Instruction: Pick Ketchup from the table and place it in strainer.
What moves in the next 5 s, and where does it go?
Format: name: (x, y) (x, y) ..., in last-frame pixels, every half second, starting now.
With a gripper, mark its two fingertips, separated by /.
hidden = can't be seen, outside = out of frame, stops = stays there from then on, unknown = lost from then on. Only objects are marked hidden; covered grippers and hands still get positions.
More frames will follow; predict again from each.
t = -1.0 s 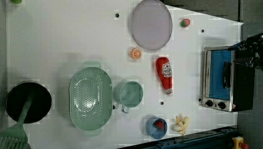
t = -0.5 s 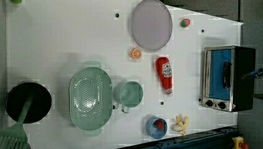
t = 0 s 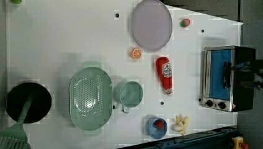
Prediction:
red plush ketchup bottle: (165, 74) (165, 74) (165, 74) (165, 74) (165, 74) (164, 74) (174, 75) (206, 70) (211, 71) (167, 82) (126, 88)
black two-finger gripper: (229, 69)/(241, 84) (197, 73)/(218, 76) (183, 75)/(200, 75) (169, 76)/(183, 77) (161, 79)/(174, 79) (160, 78)/(170, 79) (170, 79)/(179, 79) (200, 74)/(212, 75) (203, 75)/(217, 77) (160, 87)/(173, 89) (119, 93)/(132, 95)

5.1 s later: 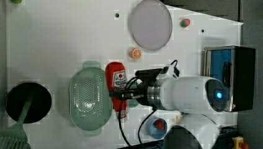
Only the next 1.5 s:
red plush ketchup bottle: (117, 88) (100, 90) (89, 94) (88, 94)
black two-finger gripper: (110, 94)/(122, 95) (92, 92)/(105, 93) (86, 93)/(100, 93) (99, 88)/(118, 90)

